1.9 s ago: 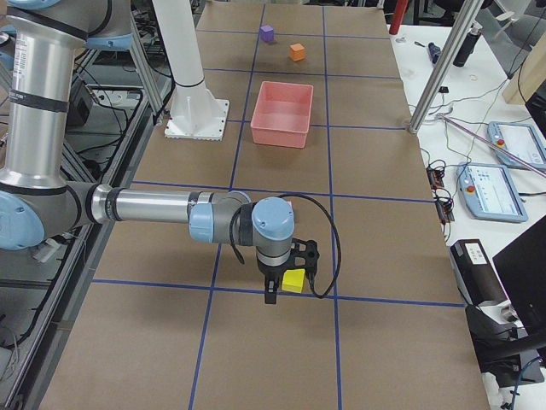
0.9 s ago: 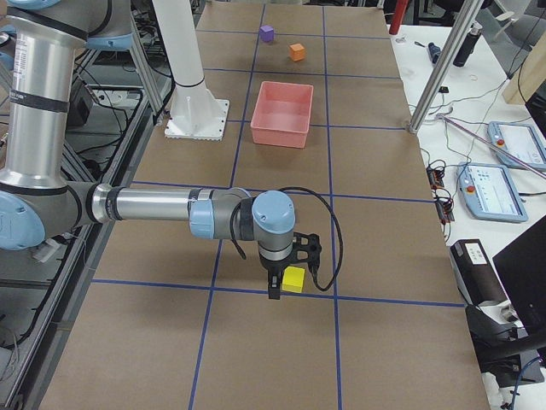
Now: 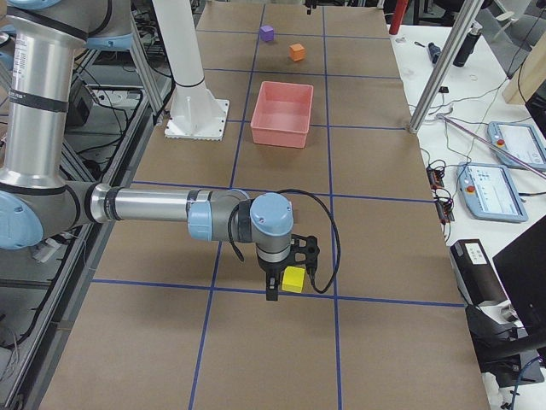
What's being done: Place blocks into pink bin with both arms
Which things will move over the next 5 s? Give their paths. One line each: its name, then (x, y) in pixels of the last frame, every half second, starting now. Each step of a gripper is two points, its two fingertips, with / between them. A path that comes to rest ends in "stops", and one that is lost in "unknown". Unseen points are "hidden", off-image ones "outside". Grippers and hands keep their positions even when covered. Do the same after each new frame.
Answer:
orange block: (297, 52) (297, 52) (297, 52) (297, 52) (297, 52) (297, 52) (297, 52) (297, 52) (297, 51) (296, 51) (289, 65)
robot's left gripper: (311, 10)/(306, 16) (302, 27)/(304, 33) (294, 40)/(298, 47) (289, 44)/(293, 51) (290, 45)/(293, 53) (290, 46)/(294, 54) (290, 46)/(294, 54) (290, 46)/(294, 54) (291, 49)/(294, 57) (291, 48)/(293, 53) (291, 53)/(294, 56)

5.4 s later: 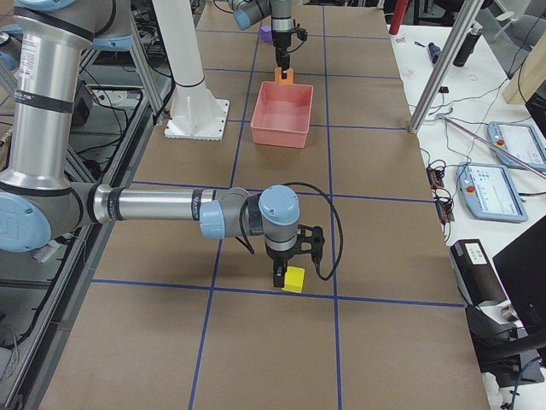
orange block: (284, 77) (280, 99) (276, 119) (276, 119) (276, 119) (276, 119) hidden (276, 119) stops
pink block: hidden hidden (284, 213) (284, 213) (284, 213) (289, 196) (301, 157) (299, 119) (296, 117) (293, 121) (290, 120)
robot's left gripper: (279, 77)/(282, 80) (272, 86)/(276, 93) (272, 86)/(276, 93) (272, 86)/(276, 93) (272, 86)/(276, 94) (278, 70)/(279, 77) (290, 37)/(285, 47) (301, 13)/(293, 23) (302, 10)/(294, 18) (290, 12)/(284, 17) (279, 8)/(279, 14)
robot's right gripper: (283, 252)/(281, 281) (291, 225)/(288, 251) (287, 204)/(284, 226) (283, 198)/(282, 219) (280, 203)/(280, 223) (285, 200)/(284, 214) (301, 154)/(297, 167) (299, 111)/(293, 121) (297, 98)/(290, 107) (302, 96)/(292, 110) (306, 105)/(299, 120)

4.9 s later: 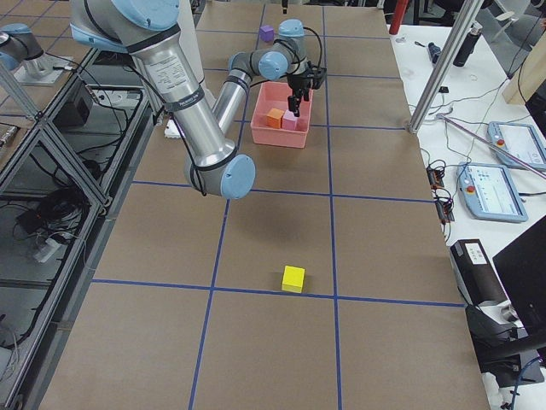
robot's left gripper: (283, 9)/(282, 14) (272, 9)/(275, 14) (275, 14)/(273, 21) (275, 15)/(266, 21) (269, 18)/(257, 21) (271, 19)/(260, 22) (272, 24)/(261, 27) (272, 28)/(260, 31) (270, 30)/(258, 32) (271, 34)/(260, 36) (269, 37)/(262, 38)
robot's right gripper: (306, 102)/(297, 117) (308, 113)/(302, 129) (307, 121)/(303, 137) (306, 125)/(302, 141) (305, 126)/(301, 142) (304, 129)/(301, 145) (303, 138)/(300, 155) (303, 141)/(299, 158) (303, 141)/(299, 158) (303, 141)/(300, 159) (307, 141)/(305, 159)

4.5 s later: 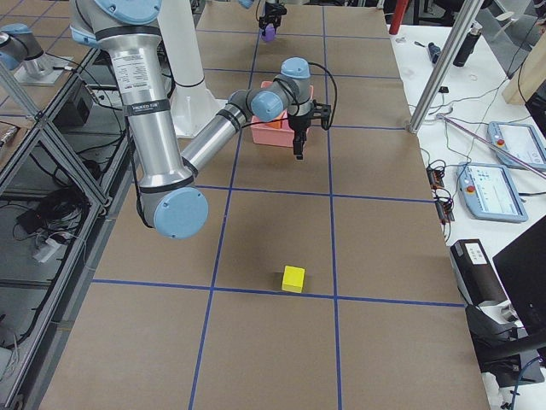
purple block: (268, 32) (275, 34) (282, 36) (288, 45) (290, 72) (292, 98) (293, 106) stops
robot's left gripper: (271, 34)/(260, 35) (269, 37)/(262, 38) (276, 39)/(269, 39) (293, 46)/(289, 45) (294, 64)/(291, 62) (285, 85)/(282, 84) stops
robot's right gripper: (303, 141)/(300, 159) (307, 140)/(304, 158) (307, 156)/(307, 175) (304, 187)/(307, 209) (297, 214)/(302, 238) (291, 231)/(297, 256) (298, 258)/(298, 284) (304, 259)/(299, 285) (299, 260)/(296, 286) (295, 265)/(292, 290) (295, 267)/(293, 287)

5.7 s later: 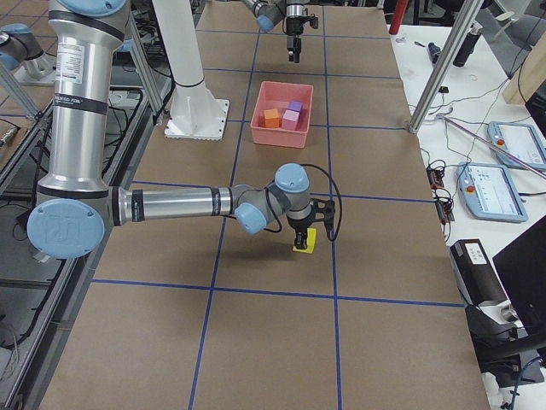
yellow block: (305, 240) (304, 200) (303, 160) (300, 128) (291, 115) (283, 101) (277, 98) (273, 102) (270, 106) stops
robot's left gripper: (294, 66)/(289, 64) (306, 36)/(298, 37) (311, 14)/(302, 18) outside/(301, 4) outside stops
robot's right gripper: (306, 232)/(304, 247) (314, 183)/(310, 196) (313, 148)/(307, 160) (302, 117)/(296, 127) (288, 96)/(281, 105) (285, 82)/(277, 91) (286, 83)/(275, 94) (303, 97)/(294, 110) (321, 127)/(318, 143) (323, 182)/(327, 204) (305, 237)/(310, 265)

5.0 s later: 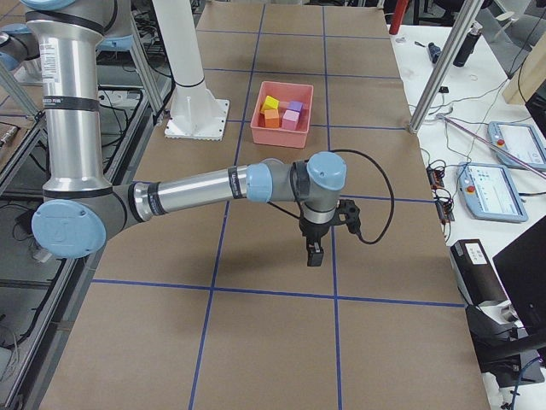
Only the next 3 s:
robot's right gripper: (306, 237)/(311, 264) (295, 259)/(298, 288) (290, 263)/(292, 293) stops

